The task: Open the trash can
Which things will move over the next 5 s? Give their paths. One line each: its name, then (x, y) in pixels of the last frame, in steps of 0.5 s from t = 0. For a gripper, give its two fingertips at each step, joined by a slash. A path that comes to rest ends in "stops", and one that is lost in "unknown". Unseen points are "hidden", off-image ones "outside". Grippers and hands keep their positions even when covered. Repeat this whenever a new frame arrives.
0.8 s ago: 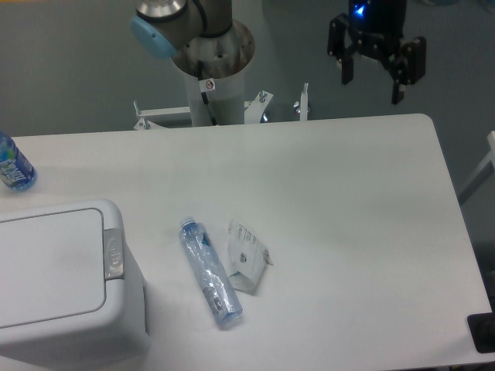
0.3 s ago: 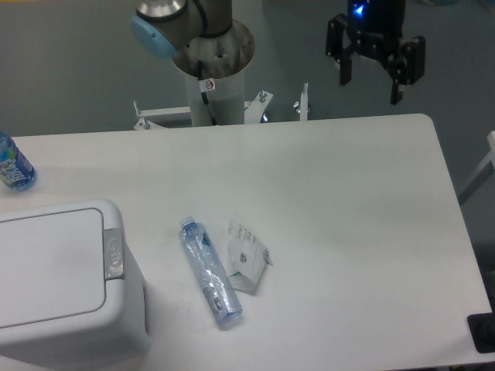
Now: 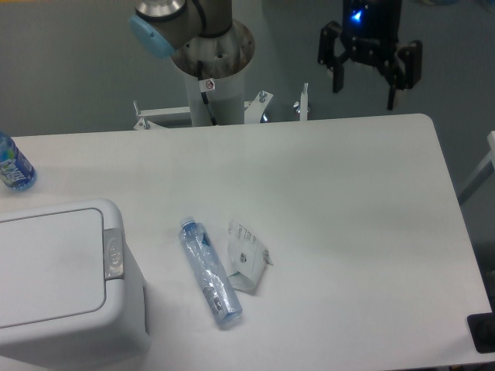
gripper: (393, 104)/(342, 89) (379, 140)/(322, 132) (342, 168)/(280, 163) (281, 211)/(220, 201) (248, 237)/(184, 228) (214, 254)/(151, 245) (203, 266)/(140, 256) (185, 270)/(122, 259) (181, 270)/(119, 259) stops

